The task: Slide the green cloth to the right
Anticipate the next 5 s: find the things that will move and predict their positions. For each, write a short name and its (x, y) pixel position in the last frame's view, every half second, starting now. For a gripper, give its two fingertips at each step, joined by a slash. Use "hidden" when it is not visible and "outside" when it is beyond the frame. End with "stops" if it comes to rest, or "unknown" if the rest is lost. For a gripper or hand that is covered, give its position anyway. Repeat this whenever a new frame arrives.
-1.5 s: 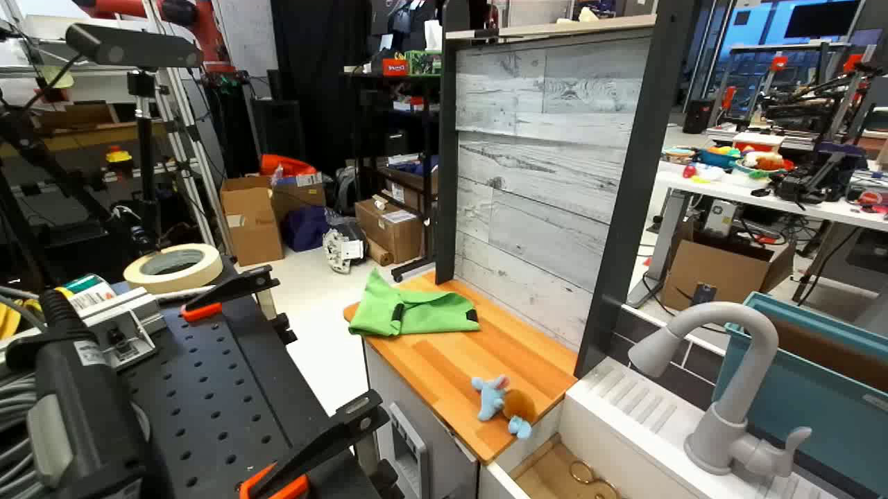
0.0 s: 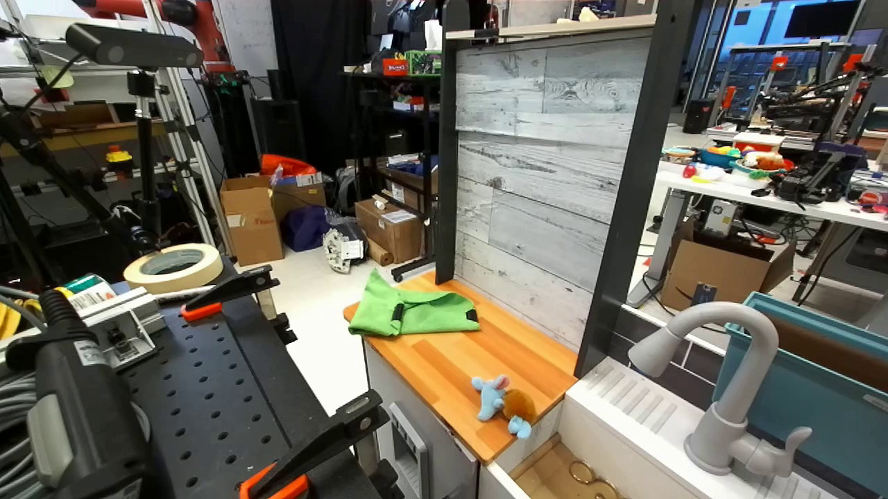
gripper: outside outside (369, 114)/(286, 126) (385, 182)/(327, 184) (388, 173)/(329, 176) (385, 177)/(327, 180) (405, 218)/(350, 216) (426, 263)/(380, 256) (421, 299)/(379, 289) (419, 310)/(379, 300) (424, 317)/(385, 306)

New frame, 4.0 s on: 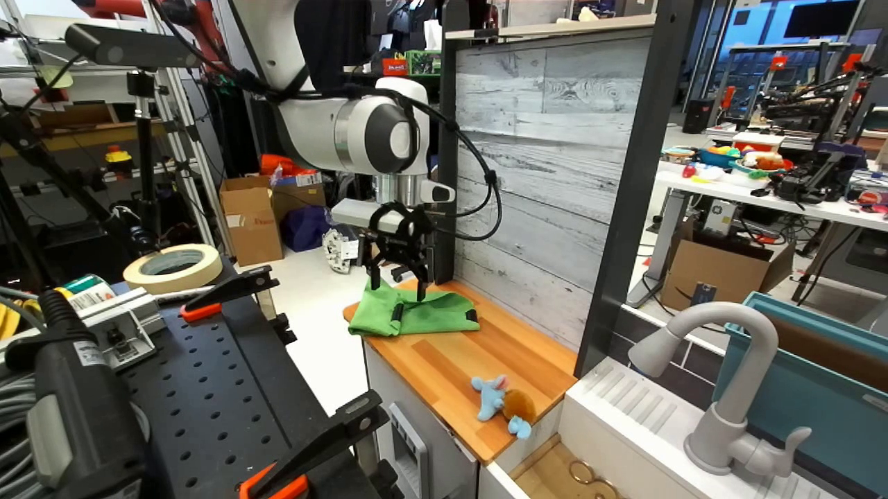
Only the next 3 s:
green cloth: (411, 310) (413, 312) (415, 313) (448, 329) (470, 343) (483, 354) (497, 366)
gripper: (421, 299)/(379, 289) (419, 310)/(379, 300) (424, 317)/(385, 306) (453, 335)/(413, 320) (487, 369)/(447, 348) (499, 381)/(459, 354) (515, 351)/(472, 326)

